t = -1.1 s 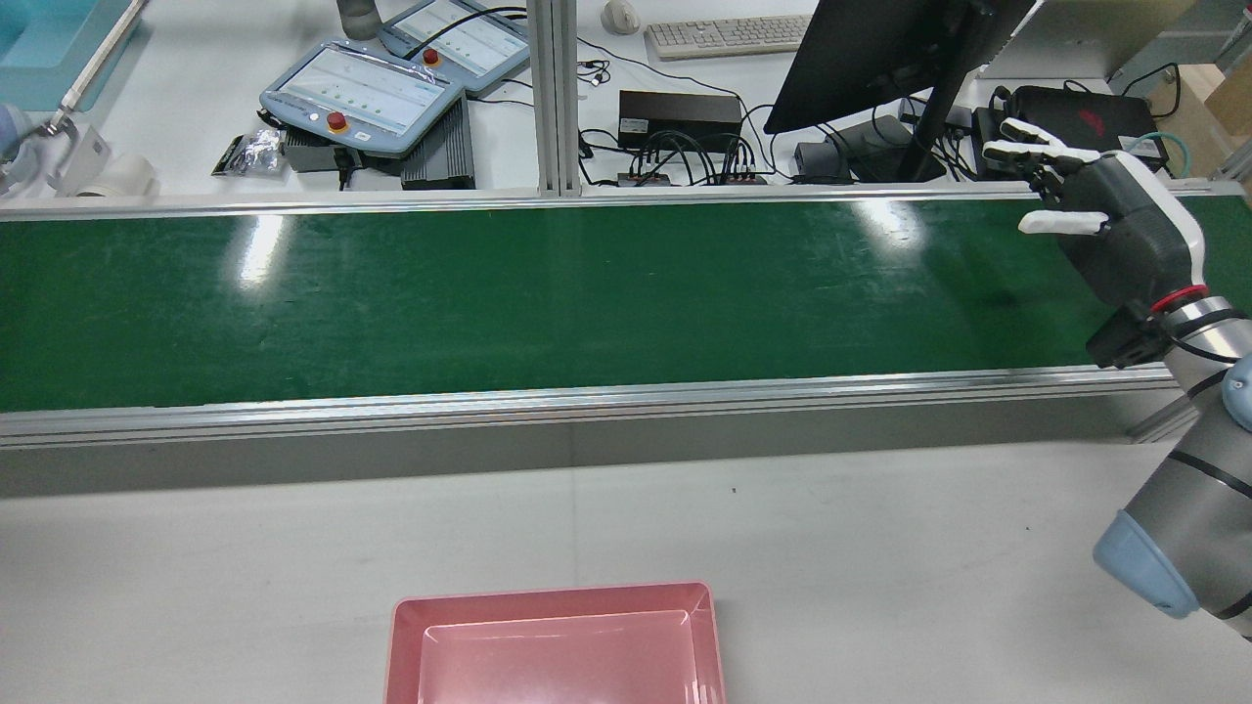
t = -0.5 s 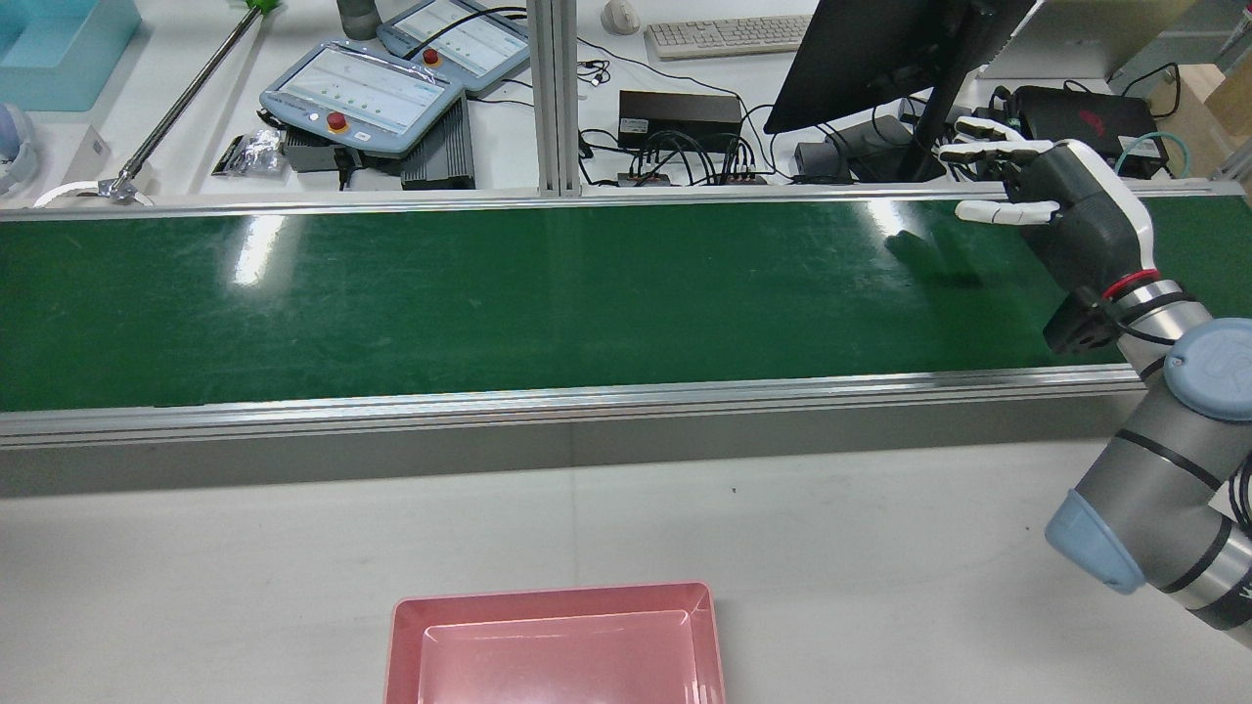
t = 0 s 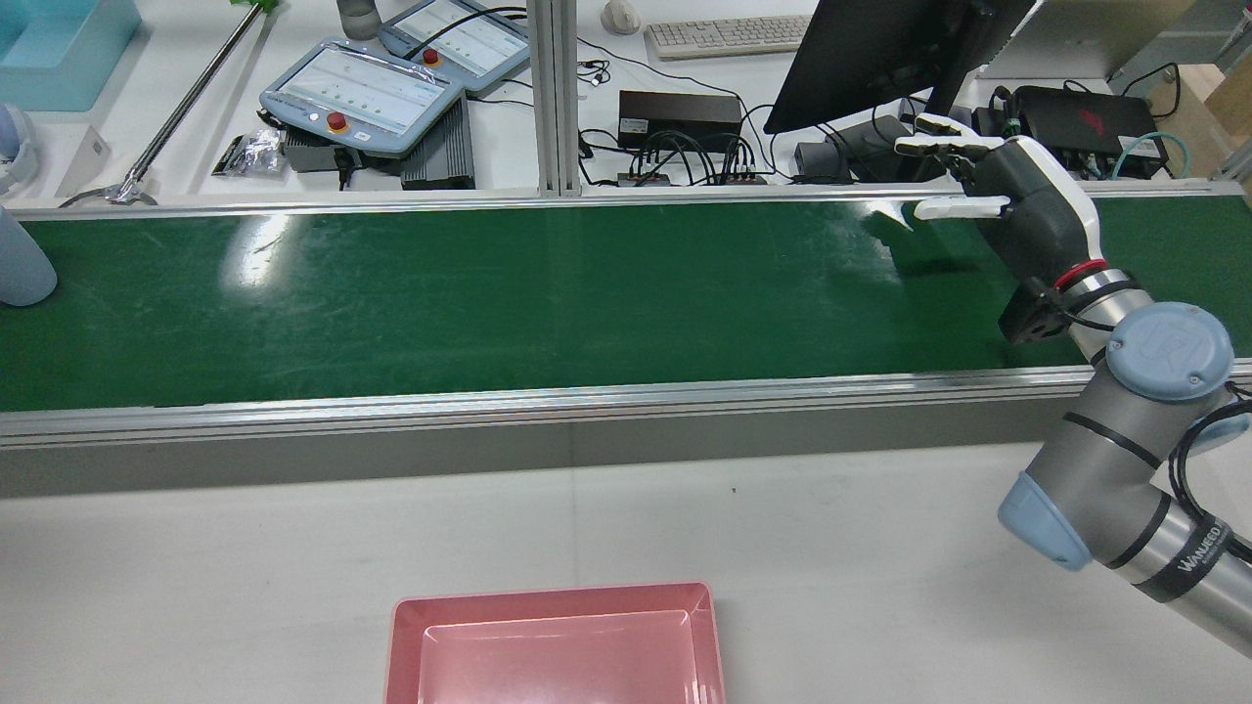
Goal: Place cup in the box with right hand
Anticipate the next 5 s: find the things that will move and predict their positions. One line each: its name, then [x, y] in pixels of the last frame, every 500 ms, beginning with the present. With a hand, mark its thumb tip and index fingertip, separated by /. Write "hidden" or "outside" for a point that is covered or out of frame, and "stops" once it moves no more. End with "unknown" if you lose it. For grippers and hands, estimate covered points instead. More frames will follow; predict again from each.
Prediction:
blue plastic cup: [6, 254] [89, 246] [187, 243] [286, 240] [386, 237] [483, 235] [583, 232] [682, 229] [779, 227] [861, 225] [888, 212]
five-fingered robot hand: [914, 211]/[896, 143] [874, 235]/[860, 151] [865, 245]/[851, 163] [858, 253]/[844, 172] [863, 243]/[851, 161] [865, 244]/[847, 168] [859, 251]/[841, 172] [854, 257]/[834, 175] [848, 256]/[832, 176] [849, 254]/[833, 182] [863, 244]/[847, 170]

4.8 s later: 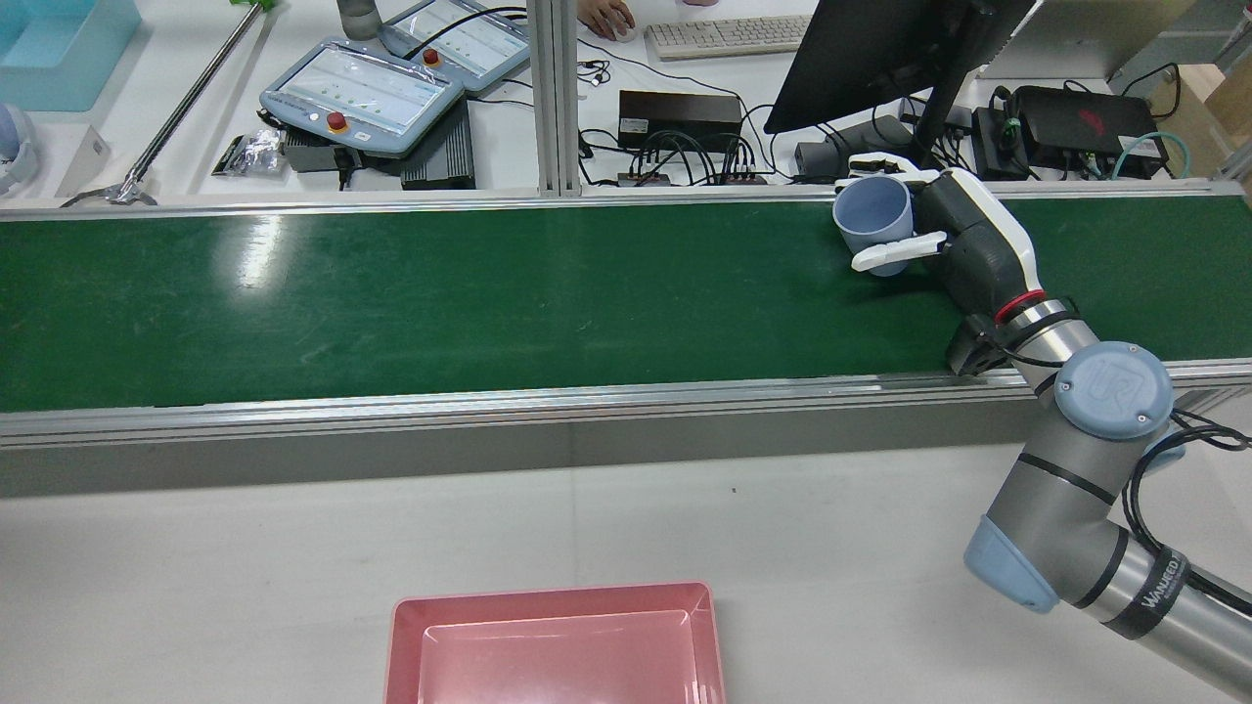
blue plastic cup: [876, 223] [901, 199] [897, 197] [771, 351] [701, 494] [632, 638] [603, 641] [489, 700] hidden hidden hidden
five-fingered robot hand: [853, 264]/[835, 186] [874, 223]/[860, 152] [861, 221]/[848, 144] [735, 406]/[705, 297] [693, 553]/[640, 447] [651, 700]/[575, 596] [642, 702]/[566, 548] [700, 665]/[627, 468] [901, 463]/[829, 309] [1082, 301]/[1016, 189] outside
human hand: [634, 23]/[624, 35] [636, 22]/[629, 34] [637, 22]/[629, 33] [634, 23]/[626, 35] [634, 23]/[626, 35] [634, 23]/[626, 35] [634, 23]/[626, 35] [636, 22]/[628, 34] [699, 9]/[688, 16] [762, 5]/[752, 12] [789, 15]/[788, 30]

